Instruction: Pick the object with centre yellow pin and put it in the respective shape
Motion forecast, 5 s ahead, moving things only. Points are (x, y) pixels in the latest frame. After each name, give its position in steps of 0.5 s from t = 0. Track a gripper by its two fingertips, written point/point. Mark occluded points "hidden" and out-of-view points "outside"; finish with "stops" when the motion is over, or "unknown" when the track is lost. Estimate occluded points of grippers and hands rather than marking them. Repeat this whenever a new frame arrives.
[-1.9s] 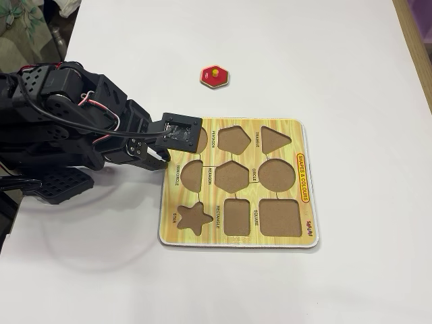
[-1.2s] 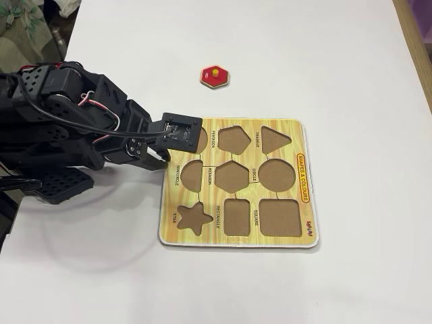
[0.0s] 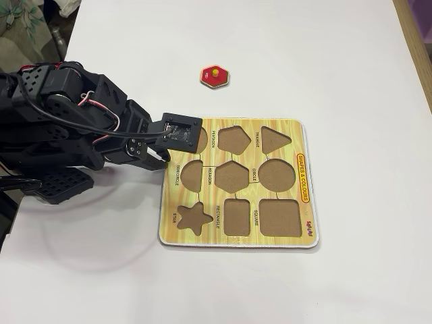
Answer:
gripper: (168, 164)/(167, 167) (155, 161)/(154, 164) (178, 133)/(177, 136) (178, 94)/(178, 96) (198, 53)/(199, 55) (215, 53)/(217, 56) (214, 72)/(216, 74) (213, 78)/(215, 80) (213, 79)/(219, 87) (209, 76)/(216, 84) (202, 84)/(208, 92)

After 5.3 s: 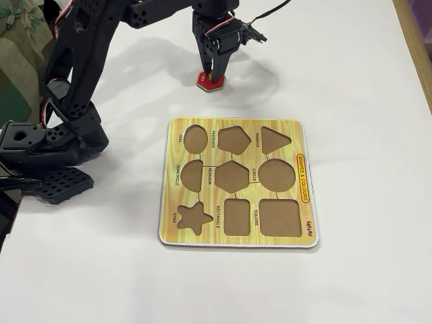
red hexagon piece with yellow pin: (211, 80) (211, 80) (217, 86) (217, 107) (212, 137) (212, 165) (227, 174) (231, 169) (231, 167) (233, 179) (237, 180)
gripper: (202, 85)/(206, 90) (202, 86)/(204, 89) (216, 80)/(218, 83) (210, 99)/(212, 103) (198, 134)/(201, 139) (205, 164)/(209, 168) (224, 172)/(228, 175) (225, 162)/(229, 166) (225, 160)/(229, 163) (226, 175)/(230, 179) (230, 177)/(234, 181)

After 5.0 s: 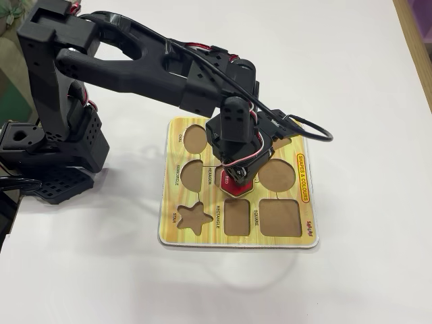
red hexagon piece with yellow pin: (237, 180) (244, 172) (245, 167) (236, 169) (233, 169) (232, 172) (232, 176) stops
gripper: (230, 177)/(234, 181) (238, 168)/(242, 171) (238, 162)/(242, 166) (229, 165)/(233, 168) (226, 166)/(230, 169) (225, 171)/(229, 175) (225, 172)/(241, 187) (237, 162)/(254, 177) (215, 153)/(232, 167) (190, 147)/(206, 161) (180, 146)/(181, 167)

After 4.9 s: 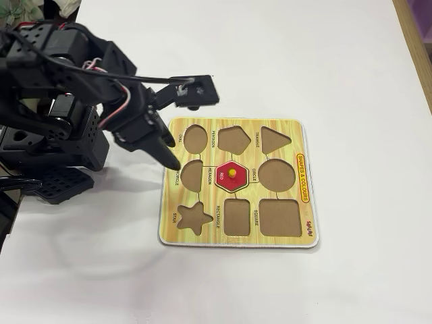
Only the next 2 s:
gripper: (178, 148)/(182, 167) (185, 145)/(180, 168) (179, 158)/(173, 180) (174, 165)/(168, 186) (168, 166)/(162, 187)

